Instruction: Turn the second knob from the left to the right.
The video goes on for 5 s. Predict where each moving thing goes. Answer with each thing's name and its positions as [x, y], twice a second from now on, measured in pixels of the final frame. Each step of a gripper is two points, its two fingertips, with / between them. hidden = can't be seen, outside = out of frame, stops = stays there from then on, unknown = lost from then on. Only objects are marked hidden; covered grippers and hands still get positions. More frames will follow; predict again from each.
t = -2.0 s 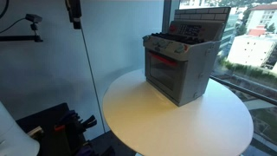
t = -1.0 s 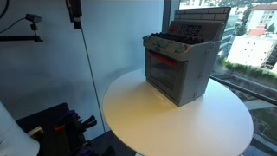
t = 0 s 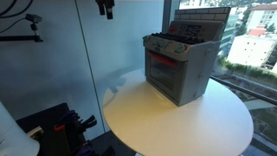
gripper: [109, 19]/[103, 16] [130, 19]/[123, 16] [141, 21]/[133, 18] [142, 23]/[134, 20] [149, 30]/[140, 26] [152, 36]/[144, 32] [152, 38]/[144, 33] [154, 41]/[146, 36] [156, 42]/[147, 38] [156, 42]/[147, 37] [157, 41]/[148, 36]

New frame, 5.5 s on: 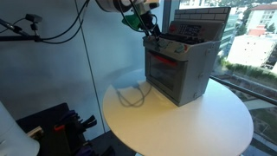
gripper: [157, 41]/[148, 37] [156, 41]/[147, 37] [156, 42]/[148, 38] [156, 42]/[154, 41] [156, 42]/[155, 41] [156, 42]/[155, 41] [156, 42]/[155, 41] [156, 42]/[155, 40] [156, 42]/[156, 40] [156, 41]/[156, 38] [154, 37]/[152, 28]

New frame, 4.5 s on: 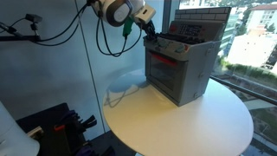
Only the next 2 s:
gripper: [156, 41]/[156, 39] [154, 37]/[153, 28] [148, 37]/[146, 28] [143, 41]/[141, 33] [134, 42]/[132, 35]

